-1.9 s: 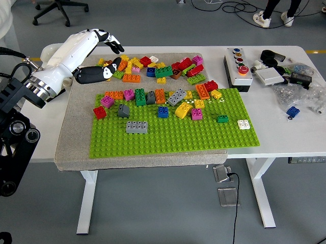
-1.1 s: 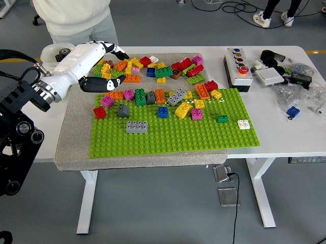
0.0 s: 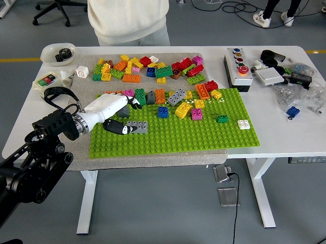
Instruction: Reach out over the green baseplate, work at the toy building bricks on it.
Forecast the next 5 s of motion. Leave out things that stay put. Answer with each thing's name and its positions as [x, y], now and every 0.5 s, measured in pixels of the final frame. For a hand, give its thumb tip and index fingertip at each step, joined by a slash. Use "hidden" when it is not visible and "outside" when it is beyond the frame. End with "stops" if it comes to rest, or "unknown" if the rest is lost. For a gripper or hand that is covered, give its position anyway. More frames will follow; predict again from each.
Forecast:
light grey 2x4 brick: [137, 127] [137, 127] [137, 127] [137, 127] [137, 128] [139, 126] [139, 122] [140, 121] [140, 126] [140, 132] [140, 134]
white and black robot hand: [137, 128]/[142, 108] [140, 131]/[145, 111] [139, 133]/[144, 116] [138, 133]/[142, 119] [137, 135]/[142, 121] [139, 132]/[142, 119] [140, 128]/[143, 115] [141, 127]/[142, 115] [142, 133]/[143, 120] [141, 138]/[142, 126] [142, 141]/[141, 128]

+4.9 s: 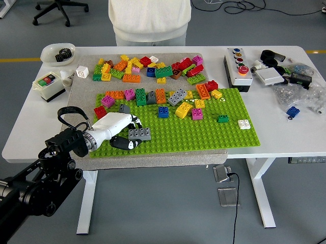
white and black robot hand: [142, 141]/[141, 128] [142, 142]/[142, 129] [143, 144]/[142, 130] [144, 146]/[143, 131] [143, 144]/[142, 130] [141, 144]/[140, 130] [135, 144]/[134, 129] [129, 143]/[128, 128] [129, 142]/[127, 128] [132, 140]/[131, 126] [133, 139]/[132, 126]

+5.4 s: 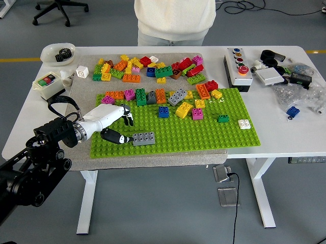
white and black robot hand: [133, 139]/[132, 126] [130, 133]/[129, 119] [131, 134]/[129, 120] [138, 144]/[137, 128] [145, 150]/[144, 133] [148, 154]/[146, 135] [147, 153]/[145, 135] [146, 155]/[144, 137] [147, 156]/[145, 138] stops

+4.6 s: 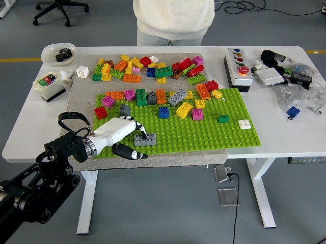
dark grey sloped brick: [125, 110] [125, 110] [125, 110] [125, 110] [125, 110] [126, 111] [129, 114] [133, 118] stops
white and black robot hand: [148, 156]/[146, 139] [148, 155]/[145, 139] [148, 155]/[145, 139] [147, 150]/[145, 132] [145, 133]/[142, 114] [136, 114]/[133, 93] [125, 93]/[127, 79] [117, 75]/[126, 74] [123, 92]/[129, 75] [125, 102]/[128, 80] [125, 97]/[127, 79]
human hand with bracelet: outside outside outside outside outside [124, 86]/[118, 95] [127, 106]/[126, 115] [126, 97]/[122, 103] [136, 110]/[129, 123] [133, 110]/[131, 122] [122, 35]/[120, 39]

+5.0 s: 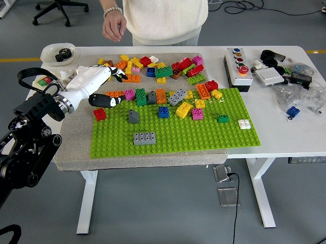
white and black robot hand: [125, 97]/[127, 79] [128, 107]/[132, 92] [132, 119]/[139, 95] [134, 122]/[140, 99] [133, 123]/[139, 101] [131, 122]/[137, 103] [132, 122]/[136, 106] [133, 123]/[137, 109] [133, 123]/[137, 110] [132, 121]/[136, 111] [133, 115]/[136, 105]

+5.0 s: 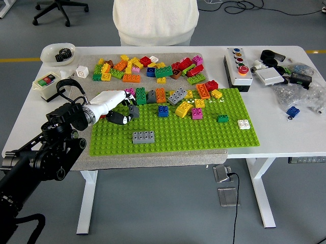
dark grey sloped brick: [133, 111] [134, 109] [136, 108] [137, 111] [140, 117] [143, 123] [149, 128] stops
white and black robot hand: [133, 115]/[136, 105] [134, 112]/[137, 103] [136, 112]/[138, 102] [137, 114]/[140, 104] [140, 121]/[142, 111] [143, 127]/[146, 116] [149, 132]/[151, 121] [151, 132]/[153, 122] [152, 134]/[153, 124] stops

